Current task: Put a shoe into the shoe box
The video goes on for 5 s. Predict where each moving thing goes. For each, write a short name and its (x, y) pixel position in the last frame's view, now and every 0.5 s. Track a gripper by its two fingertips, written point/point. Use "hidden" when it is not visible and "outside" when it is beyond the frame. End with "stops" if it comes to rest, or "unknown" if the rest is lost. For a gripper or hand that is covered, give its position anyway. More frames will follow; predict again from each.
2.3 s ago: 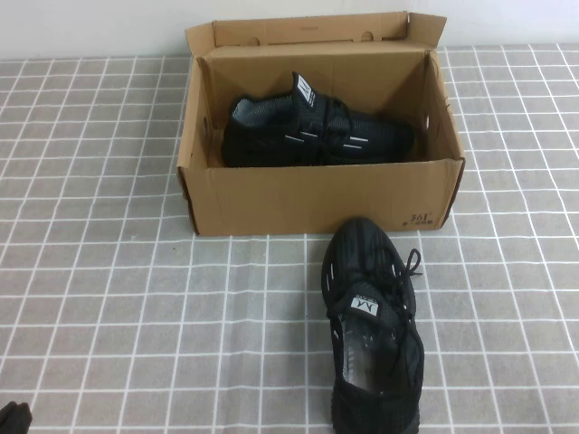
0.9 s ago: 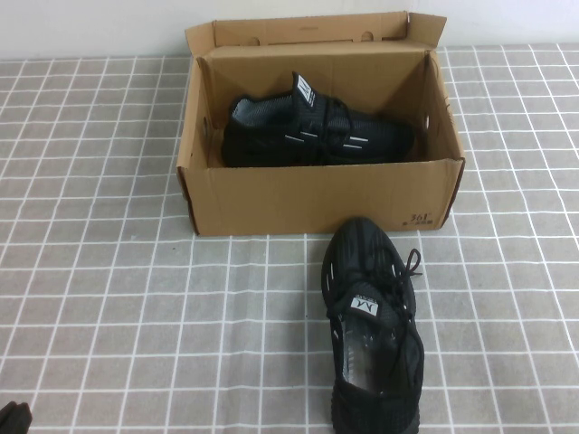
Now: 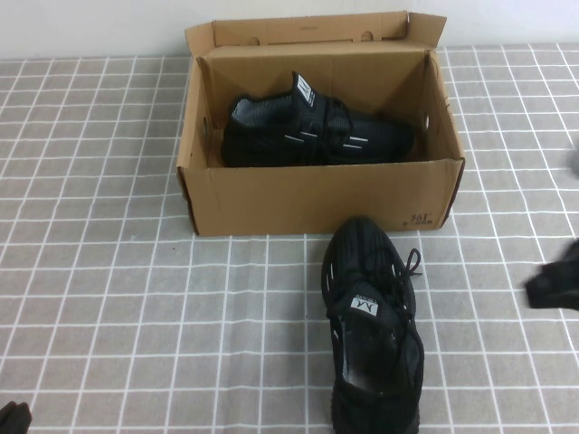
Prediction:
black sneaker: (373, 327) (373, 327) (373, 327) (373, 327) (373, 327) (381, 340) (395, 328) (398, 267) (377, 234) (367, 239) (364, 248)
robot's left gripper: (19, 413)/(19, 413) (19, 413)/(19, 413) (18, 413)/(19, 413) (18, 413)/(19, 413) (18, 413)/(19, 413) (18, 413)/(18, 413) (18, 413)/(18, 413) (18, 413)/(19, 413) (18, 413)/(19, 413) outside outside
robot's right gripper: (533, 300)/(533, 300) (379, 352)/(385, 336) (353, 338)/(363, 281) (365, 340)/(370, 285) (361, 318)/(364, 286) (373, 310)/(373, 306) (404, 279)/(404, 278) (403, 161)/(404, 160) (366, 154)/(366, 153) (363, 156)/(363, 155) (352, 165)/(353, 164)

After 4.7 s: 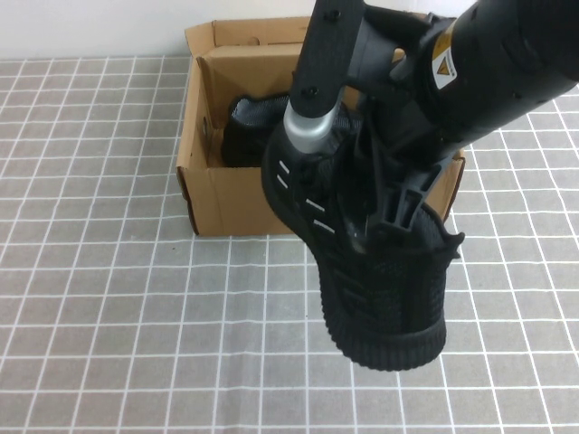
black sneaker: (364, 242) (365, 252) (388, 213) (408, 157) (367, 166) (371, 181) (371, 177) (370, 177) (357, 180) (344, 177) (341, 179)
robot's left gripper: outside outside (143, 217)/(143, 217) (203, 165)/(203, 165) (207, 142)/(207, 142) (226, 99)/(226, 99) (281, 136)/(281, 136) (269, 122)/(276, 174) (277, 115)/(283, 173) (288, 113)/(294, 170) (298, 124)/(300, 179)
robot's right gripper: (357, 162)/(357, 160) (352, 170)/(353, 169) (367, 144)/(367, 143) (409, 79)/(410, 77) (353, 116)/(352, 115) (354, 120)/(353, 119) (354, 120)/(353, 119) (355, 120)/(354, 119) (334, 119)/(334, 118) (327, 119)/(326, 118) (323, 128)/(323, 127)

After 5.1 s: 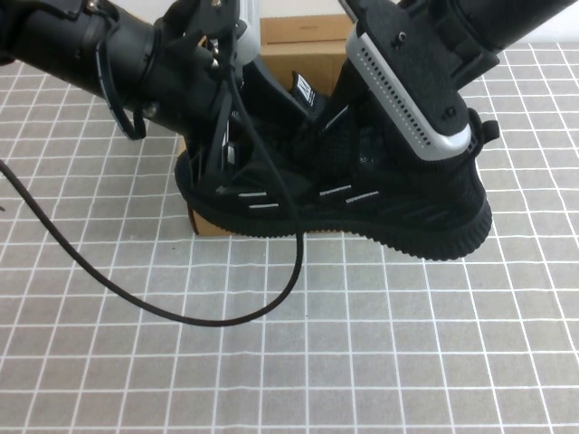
black sneaker: (340, 180) (330, 186) (329, 186) (334, 182) (340, 178) (341, 174) (323, 179) (299, 161) (300, 133) (318, 110) (321, 113)
robot's left gripper: (299, 123)/(301, 179) (307, 119)/(312, 171) (297, 134)/(302, 184) (304, 140)/(308, 189) (314, 146)/(316, 182) (316, 159)/(317, 169) (306, 170)/(306, 173) (294, 164)/(294, 167) (294, 101)/(295, 105) (314, 79)/(314, 82) (318, 99)/(318, 102)
robot's right gripper: (322, 128)/(321, 127) (301, 140)/(300, 139) (306, 140)/(305, 139) (306, 140)/(305, 139) (306, 140)/(305, 139) (305, 136)/(304, 135) (336, 145)/(326, 114) (424, 68)/(425, 62) (479, 65)/(479, 65) (547, 176)/(547, 176) outside

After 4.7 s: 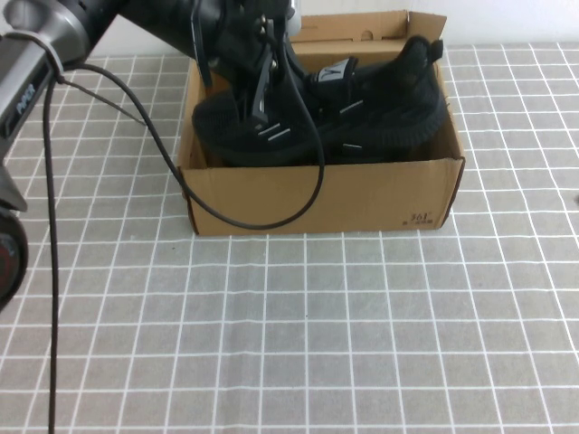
black sneaker: (321, 111) (321, 115) (318, 125) (317, 140) (317, 153) (317, 160) stops
robot's left gripper: (316, 93)/(316, 96) (317, 98)/(317, 100) (315, 106)/(315, 109) (318, 125)/(318, 128) (318, 147)/(318, 149) (320, 126)/(320, 156) (301, 19)/(316, 43) outside outside outside (8, 331)/(8, 331)

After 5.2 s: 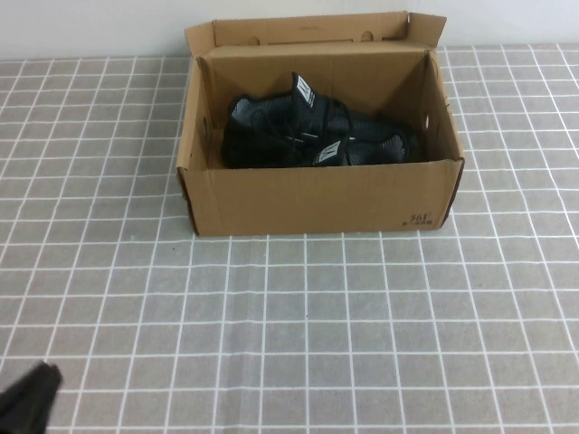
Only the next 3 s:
robot's left gripper: (46, 366)/(46, 366) (85, 411)/(85, 411) (85, 411)/(85, 411) (85, 412)/(86, 412) (85, 412)/(86, 412) (85, 412)/(86, 412) (0, 353)/(0, 353)

